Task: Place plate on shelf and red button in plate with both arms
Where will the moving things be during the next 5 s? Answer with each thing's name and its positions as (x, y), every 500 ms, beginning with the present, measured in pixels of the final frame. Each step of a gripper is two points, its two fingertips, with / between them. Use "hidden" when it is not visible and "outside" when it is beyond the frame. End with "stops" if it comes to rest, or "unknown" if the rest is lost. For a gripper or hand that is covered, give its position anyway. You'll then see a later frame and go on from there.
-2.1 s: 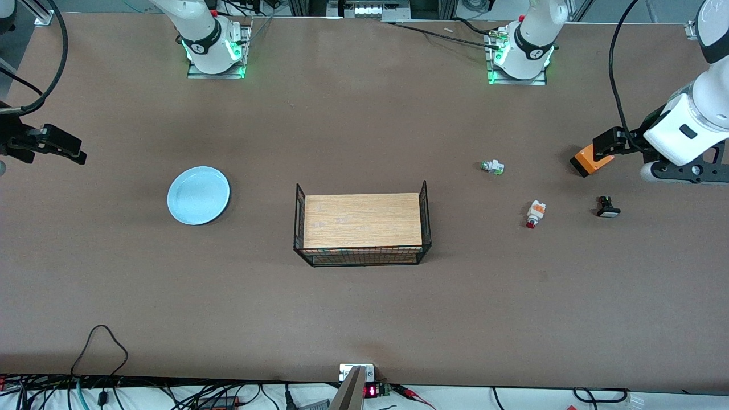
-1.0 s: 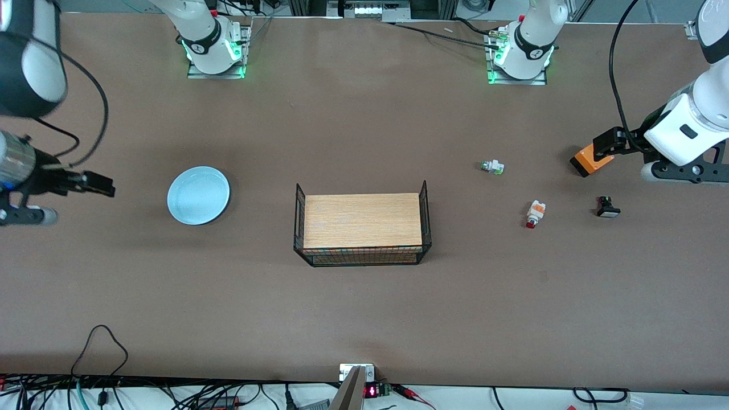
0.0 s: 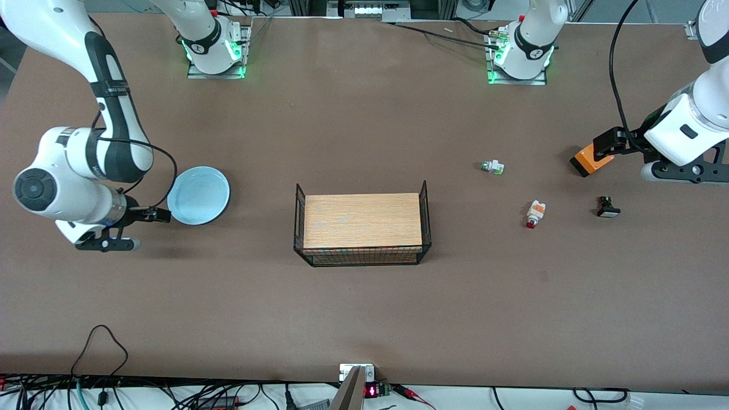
light blue plate: (198, 195) (198, 195) (198, 195) (198, 196) (198, 197) (190, 199) (210, 196) (256, 197) (309, 198) (344, 203) (356, 207)
robot's right gripper: (132, 218)/(165, 219) (151, 203)/(181, 204) (152, 196)/(179, 196) (169, 192)/(172, 192) (166, 196)/(167, 196) (152, 193)/(153, 193) (173, 178)/(174, 178) (225, 167)/(226, 168) (291, 166)/(292, 167) (320, 171)/(320, 172) (332, 176)/(333, 177)

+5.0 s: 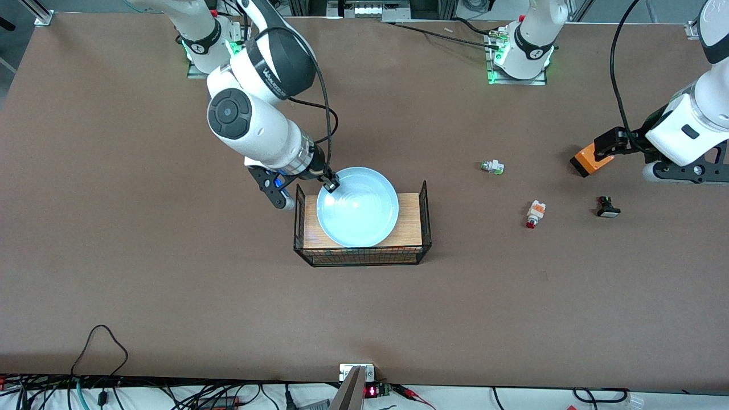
robot's left gripper: (597, 157)/(644, 159) (597, 157)/(643, 159) (597, 157)/(643, 159) (580, 170)/(621, 172) (552, 212)/(585, 222) (527, 212)/(556, 225) (526, 210)/(542, 217) (532, 209)/(545, 217) (485, 197)/(499, 204) (407, 179)/(423, 182) (360, 195)/(376, 197)
robot's right gripper: (333, 178)/(333, 178) (333, 185)/(334, 186) (325, 185)/(337, 199) (269, 178)/(295, 202) (165, 189)/(199, 206) (67, 170)/(104, 179) (35, 149)/(80, 154) (39, 144)/(83, 147) stops

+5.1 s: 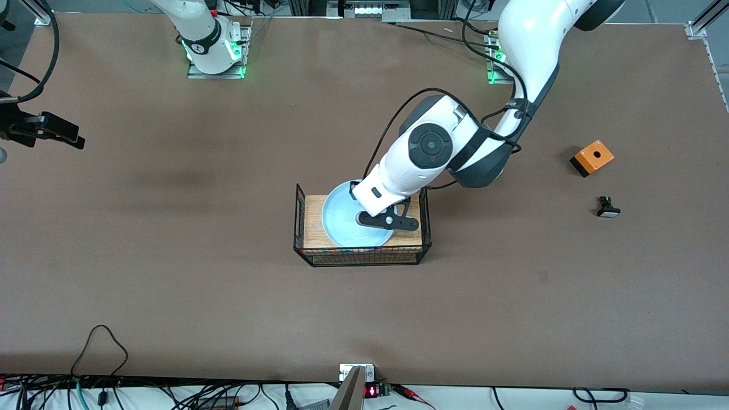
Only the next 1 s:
robot's left gripper: (361, 200)/(376, 202) (357, 202)/(382, 206) (420, 180)/(461, 182)

